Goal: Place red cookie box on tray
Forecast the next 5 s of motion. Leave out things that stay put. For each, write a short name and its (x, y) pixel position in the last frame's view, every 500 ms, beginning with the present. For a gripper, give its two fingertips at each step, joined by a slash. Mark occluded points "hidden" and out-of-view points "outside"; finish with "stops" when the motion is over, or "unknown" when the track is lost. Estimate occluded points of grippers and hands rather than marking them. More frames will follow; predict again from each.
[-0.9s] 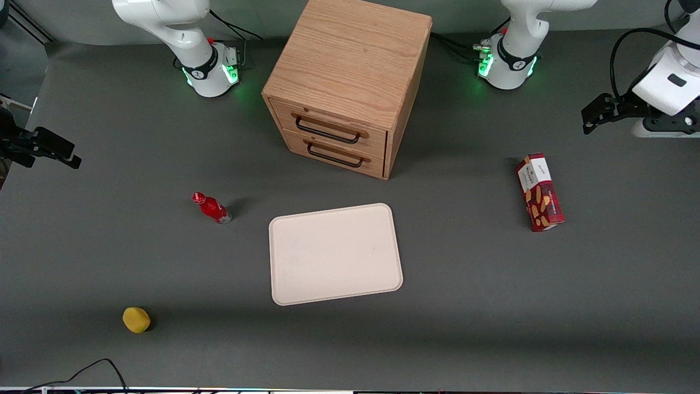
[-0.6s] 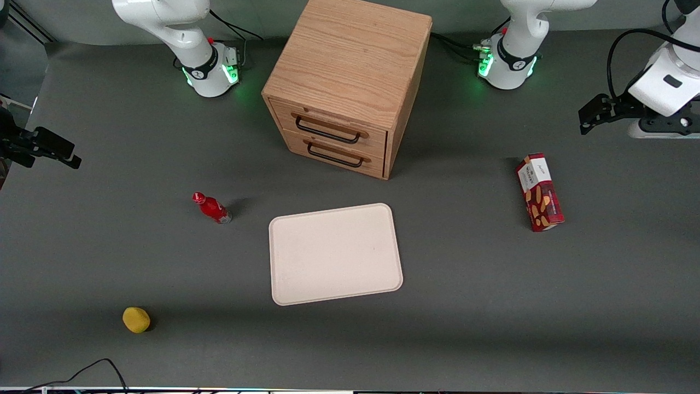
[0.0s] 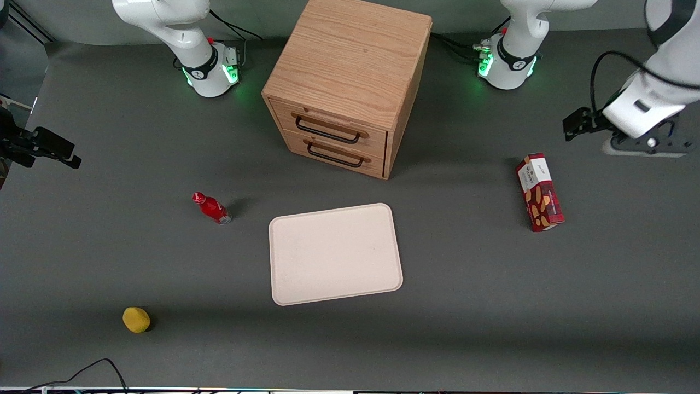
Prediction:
red cookie box: (539, 193) (539, 193) (539, 193) (539, 193) (548, 181) (547, 165) (494, 178) (440, 190) (405, 209) (381, 231) (372, 240)
gripper: (567, 138)/(611, 139) (539, 167)/(575, 167) (533, 182)/(565, 180) (529, 191)/(555, 189) (538, 190)/(545, 189) (572, 142)/(578, 142) (531, 131)/(539, 130) (441, 174)/(447, 172) (393, 222)/(398, 219) (371, 236)/(377, 232) (370, 240)/(376, 238)

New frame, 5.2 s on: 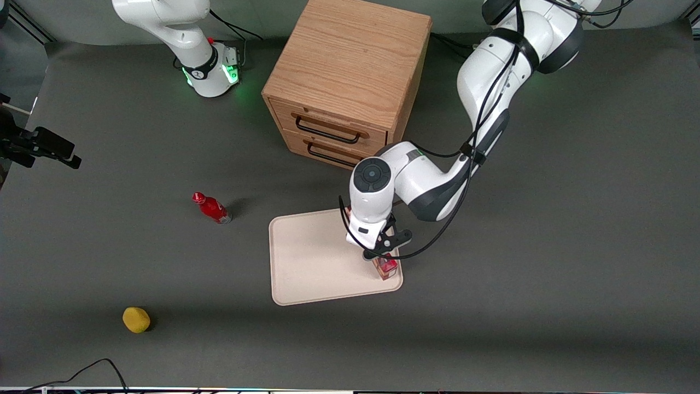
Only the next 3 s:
gripper: (369, 241)/(374, 239) (365, 242)/(371, 239) (358, 245)/(372, 239) (359, 244)/(387, 232) (397, 209)/(433, 200) (492, 177)/(534, 175) (575, 151)/(621, 154)

